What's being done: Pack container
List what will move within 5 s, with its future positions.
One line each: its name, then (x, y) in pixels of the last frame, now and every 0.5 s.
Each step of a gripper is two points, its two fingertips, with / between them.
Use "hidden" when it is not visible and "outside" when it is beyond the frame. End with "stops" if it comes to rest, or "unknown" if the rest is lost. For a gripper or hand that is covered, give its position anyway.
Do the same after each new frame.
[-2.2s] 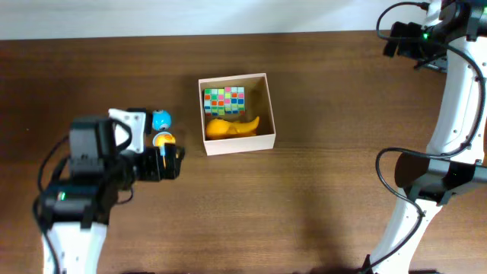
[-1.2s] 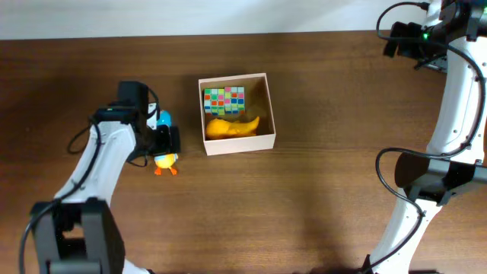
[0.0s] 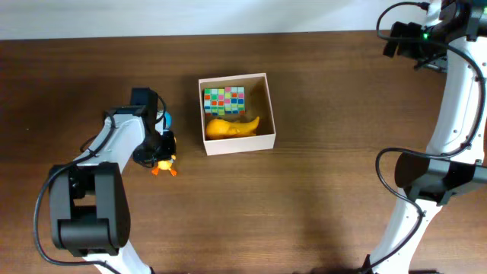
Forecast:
yellow toy duck with blue cap: (164, 153) (164, 145) (196, 115) (250, 88) (251, 111) (251, 119) (245, 117) stops
robot's left gripper: (162, 160)/(169, 159) (161, 152)/(166, 151) (188, 107)/(195, 109) (240, 87)/(244, 92) (240, 112)/(244, 116) (239, 119)/(242, 122) (228, 112)/(250, 136) (230, 109)/(253, 133) (208, 77)/(241, 94) (130, 94)/(167, 85) (130, 110)/(165, 102)

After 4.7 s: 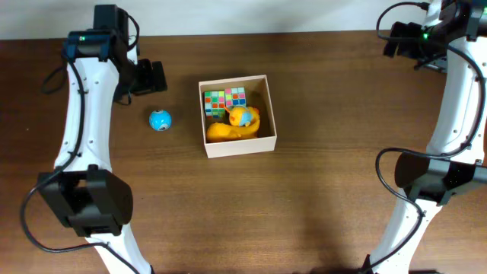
blue ball: (161, 120) (161, 120) hidden (161, 120) (162, 120) (166, 112) (180, 99) (231, 83) (260, 87) hidden (256, 98)
robot's left gripper: (125, 97)/(163, 88) (135, 116)/(169, 107) (152, 129)/(184, 122) (150, 129)/(181, 123) (156, 125)/(174, 121) (158, 129)/(172, 126) (178, 98)/(191, 96) (238, 81)/(249, 83) (258, 85)/(270, 91) (249, 83)/(268, 93) (245, 81)/(272, 94)

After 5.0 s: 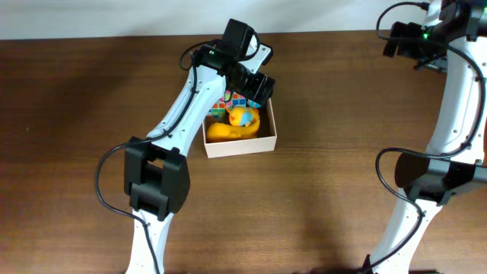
robot's left gripper: (245, 81)/(272, 94) (242, 83)/(266, 94) (249, 80)/(254, 82) (250, 87)/(254, 89) (252, 91)/(257, 92) (253, 94)/(257, 96) (252, 80)/(260, 82) (239, 74)/(249, 77) (183, 58)/(200, 58) (173, 65)/(211, 62) (169, 63)/(207, 63)

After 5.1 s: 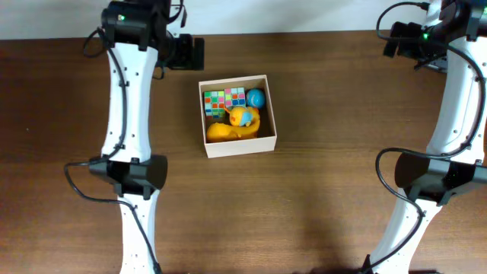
robot's left gripper: (164, 63)/(203, 62) (131, 39)/(172, 36) (105, 9)/(154, 8) (105, 65)/(153, 65) (119, 144)/(163, 145) (128, 171)/(169, 172) stops
robot's right gripper: (385, 51)/(424, 63) (385, 51)/(424, 63) (385, 51)/(424, 63) (385, 51)/(424, 63) (385, 51)/(424, 63) (385, 51)/(424, 63) (385, 51)/(424, 63) (385, 51)/(424, 63) (385, 51)/(424, 63) (385, 51)/(423, 63) (326, 50)/(367, 52)

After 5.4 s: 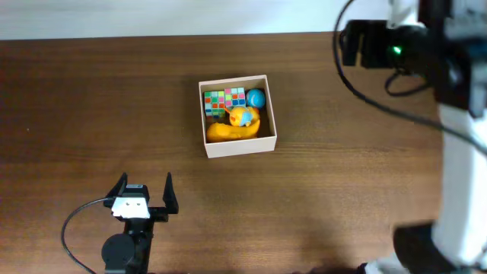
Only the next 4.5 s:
robot's right gripper: (341, 38)/(390, 37) (369, 75)/(423, 74) (379, 126)/(428, 130) (357, 161)/(399, 162) (346, 168)/(384, 168) (341, 169)/(380, 167) stops

